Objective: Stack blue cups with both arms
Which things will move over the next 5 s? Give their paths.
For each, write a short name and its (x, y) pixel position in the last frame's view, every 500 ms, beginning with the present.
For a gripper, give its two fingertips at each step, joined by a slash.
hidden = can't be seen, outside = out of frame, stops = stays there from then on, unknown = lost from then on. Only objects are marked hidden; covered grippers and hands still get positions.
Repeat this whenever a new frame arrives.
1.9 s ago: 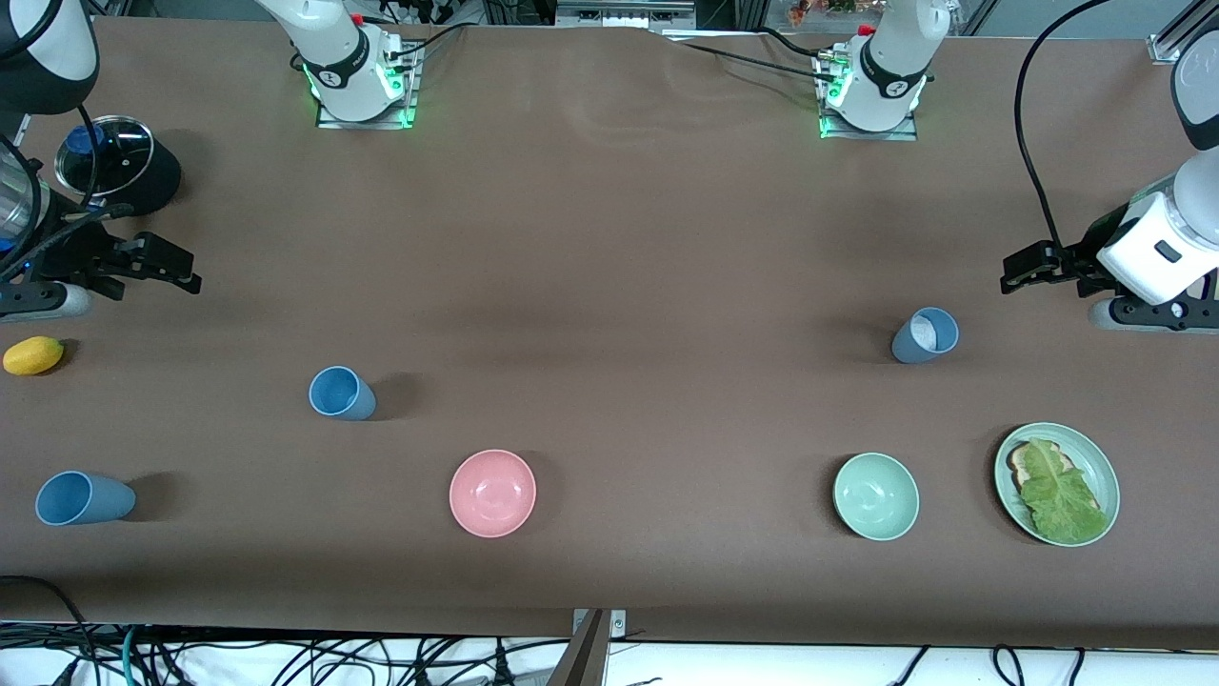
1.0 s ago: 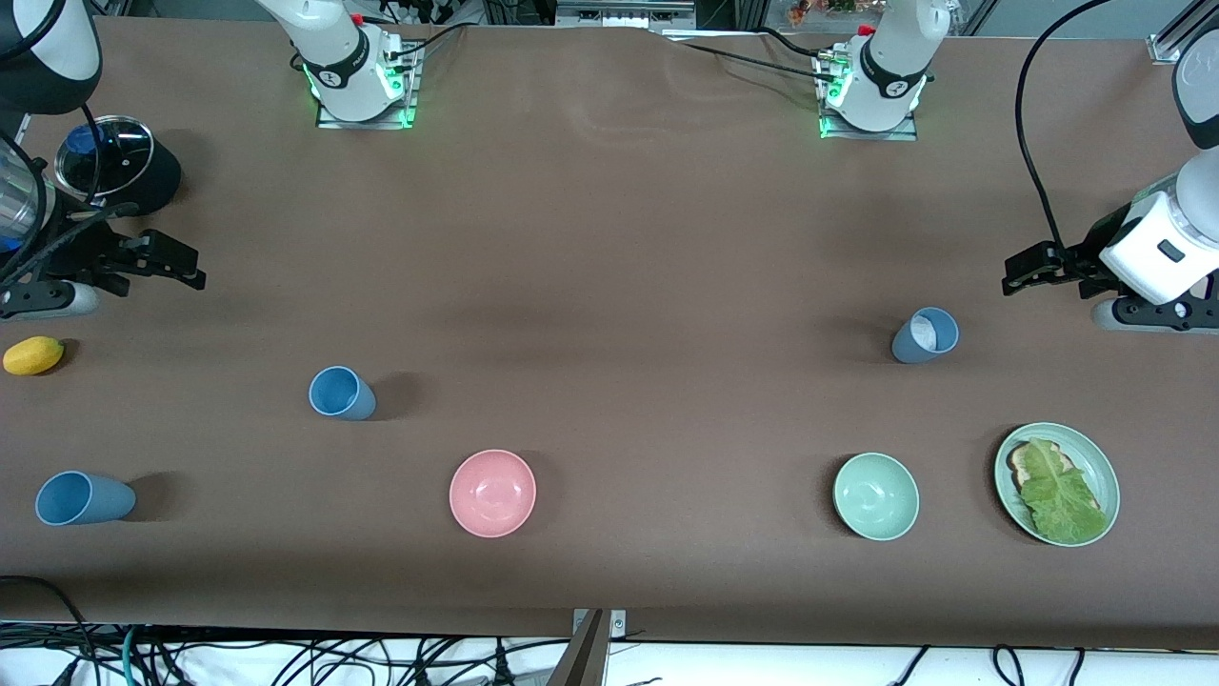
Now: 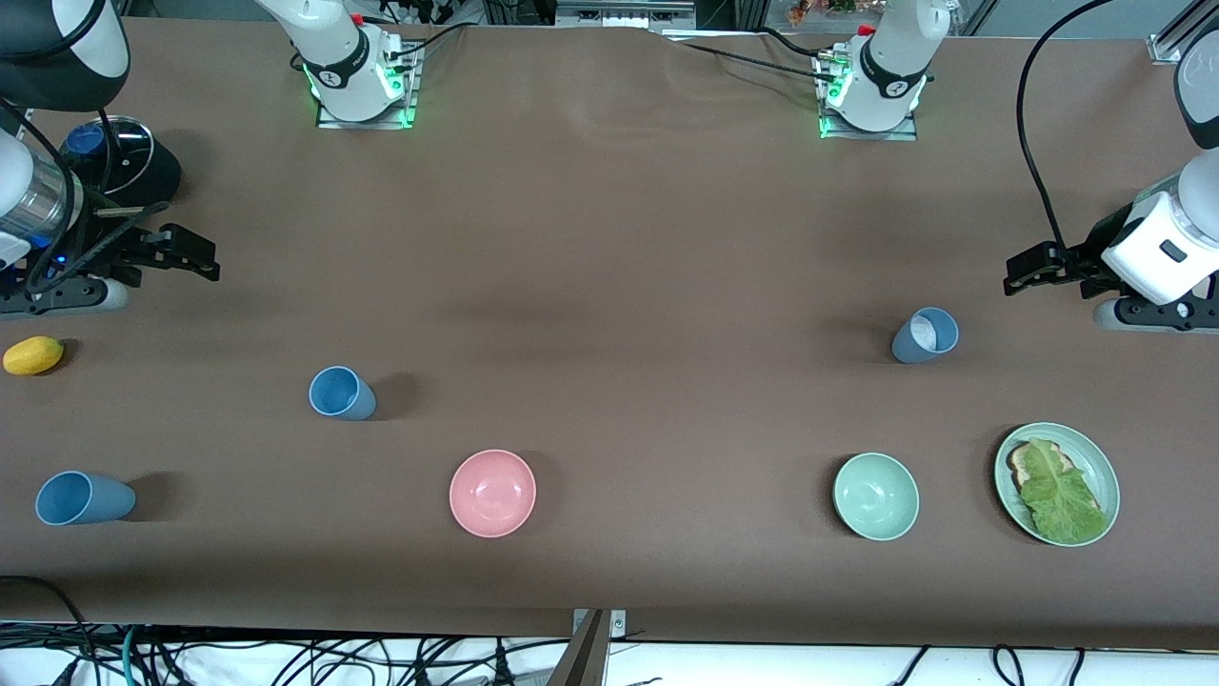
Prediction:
robot's left gripper: (1009, 287)/(1080, 290) (1009, 287)/(1080, 290) (1008, 287)/(1079, 291) (1008, 287)/(1079, 291) (1008, 287)/(1079, 291) (1008, 287)/(1079, 291) (1007, 288)/(1078, 291) (1005, 287)/(1075, 291) (999, 310)/(1061, 317) (951, 336)/(1004, 342) (938, 329)/(989, 334)

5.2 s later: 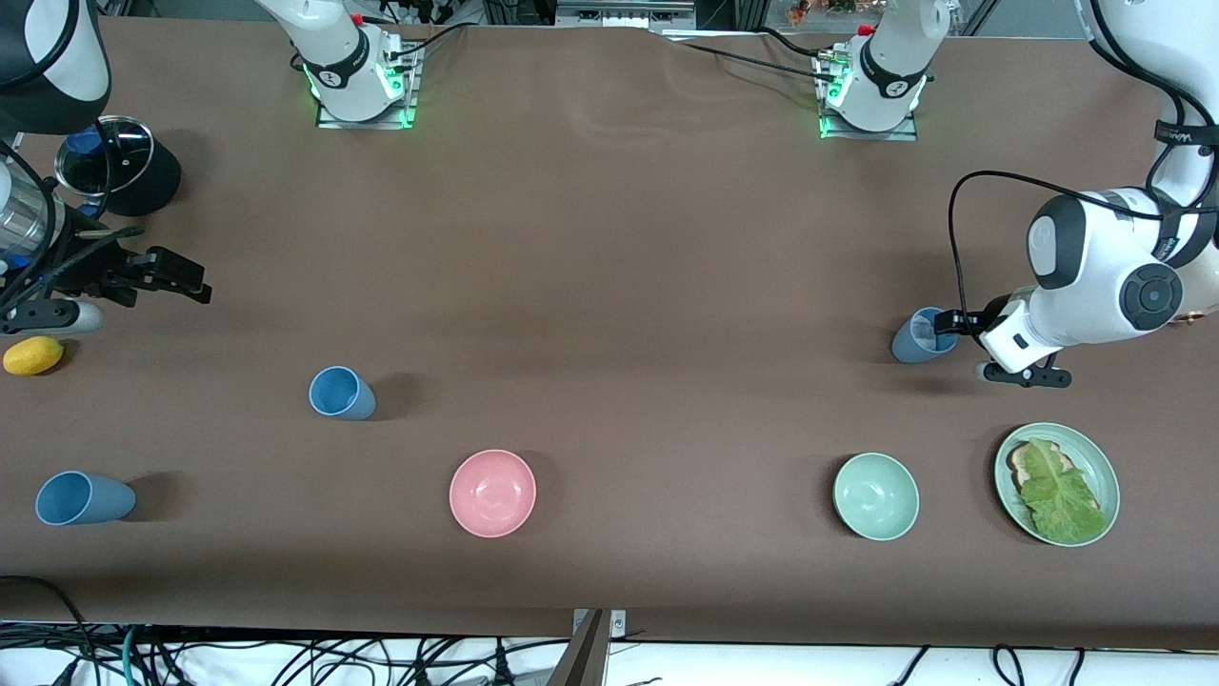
blue cup with pale interior: (926, 335) (924, 334) (829, 347) (695, 334) (652, 344) stops
blue cup: (341, 394) (341, 394) (341, 394) (341, 394) (341, 394) (341, 394) (341, 394) (342, 395) (343, 396) (344, 396) (413, 377)
robot's left gripper: (938, 328)/(979, 332) (949, 331)/(951, 331) (859, 341)/(859, 341) (698, 309)/(699, 309) (666, 335)/(672, 332) (725, 365)/(766, 343) (884, 379)/(940, 364) (966, 365)/(1025, 359) (983, 355)/(1044, 352) (1024, 341)/(1089, 342) (1042, 314)/(1117, 319)
robot's right gripper: (137, 299)/(205, 297) (136, 301)/(204, 298) (137, 301)/(205, 298) (138, 304)/(206, 301) (177, 329)/(239, 327) (211, 359)/(270, 357) (274, 397)/(328, 391) (275, 399)/(326, 395) (294, 397)/(326, 395) (317, 396)/(320, 396) (329, 394)/(332, 394)

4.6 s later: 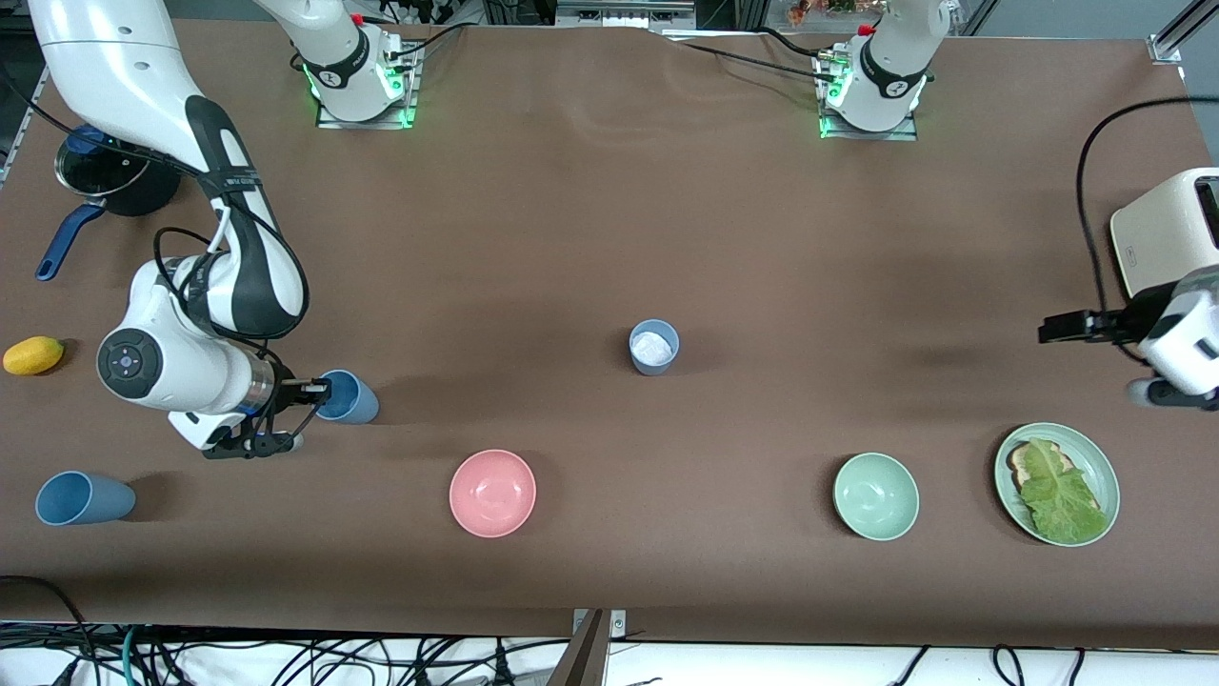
blue cup: (345, 396) (432, 371) (519, 346) (601, 324) (646, 314) (647, 314) (646, 321) (646, 330) (657, 336) stops
robot's left gripper: (1041, 334)/(1108, 336) (1033, 304)/(1110, 310) (1051, 250)/(1130, 255) (1049, 250)/(1127, 254) (1059, 262)/(1138, 265) (1069, 273)/(1146, 275) (1067, 280)/(1142, 281) (1073, 290)/(1149, 292) stops
robot's right gripper: (318, 398)/(320, 397) (345, 391)/(348, 391) (465, 356)/(468, 356) (582, 306)/(585, 307) (625, 299)/(627, 300) (628, 296)/(630, 297) (627, 305)/(630, 307) (625, 310)/(629, 312) (596, 309)/(633, 329) (497, 322)/(552, 340) (338, 325)/(403, 334)

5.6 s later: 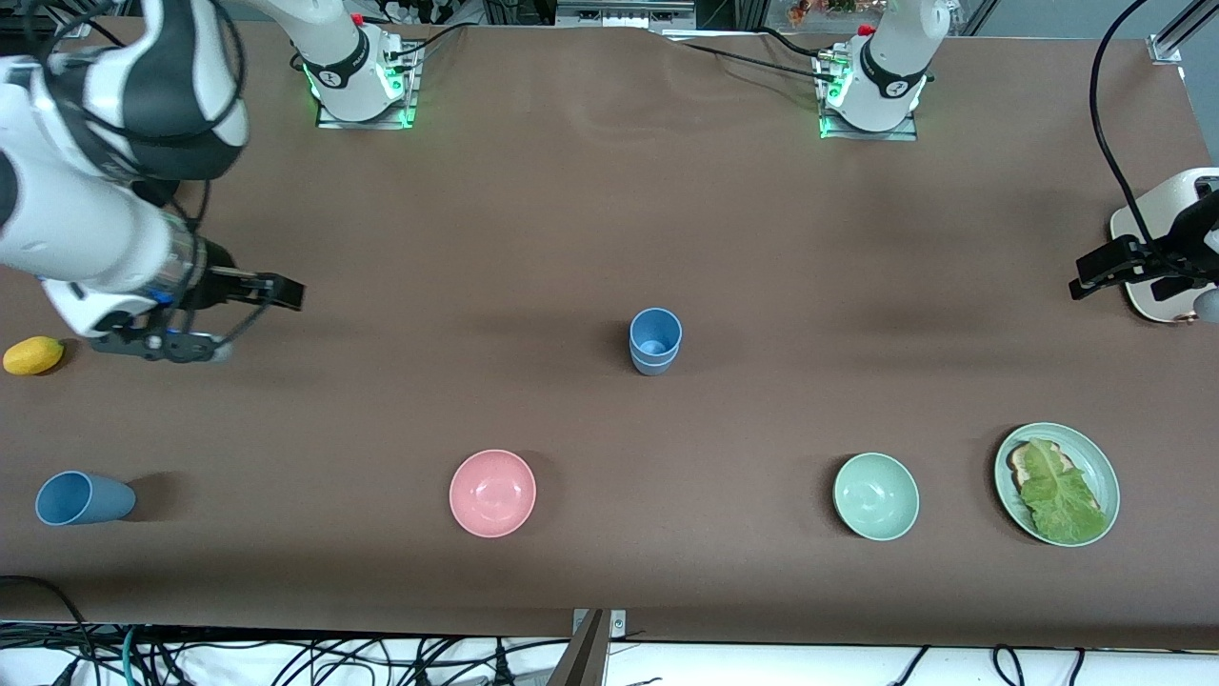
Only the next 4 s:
robot's right gripper: (229, 295)/(296, 303) (185, 293)/(251, 302) (129, 270)/(195, 278) (119, 256)/(188, 264) (99, 253)/(171, 260) stops

